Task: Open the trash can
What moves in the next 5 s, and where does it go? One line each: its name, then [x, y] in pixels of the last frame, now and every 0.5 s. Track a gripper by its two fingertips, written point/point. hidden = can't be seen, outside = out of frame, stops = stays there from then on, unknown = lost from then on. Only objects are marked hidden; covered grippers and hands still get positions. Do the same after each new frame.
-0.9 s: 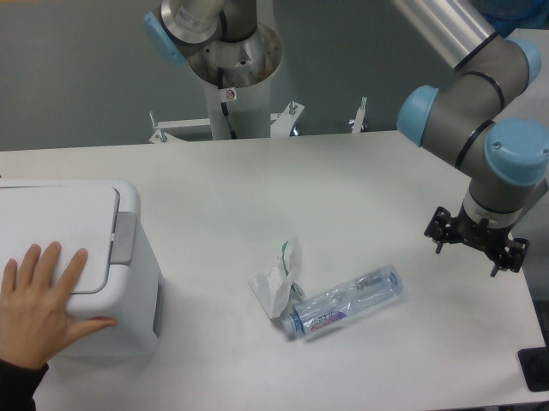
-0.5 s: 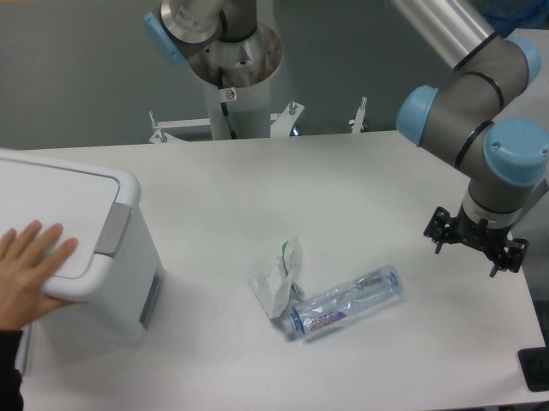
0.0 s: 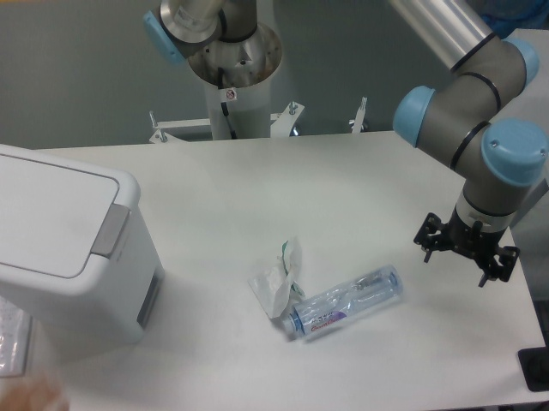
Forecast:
gripper: [485, 283]/[433, 261] [478, 287]/[424, 269] [461, 302]/[404, 293] [412, 288]/[349, 282] [281, 286]/[213, 268] [205, 264]/[139, 241] [181, 259]/[119, 234] [178, 260]/[118, 235] [181, 261]/[121, 238] [180, 258]/[117, 233] [283, 273]/[219, 255]

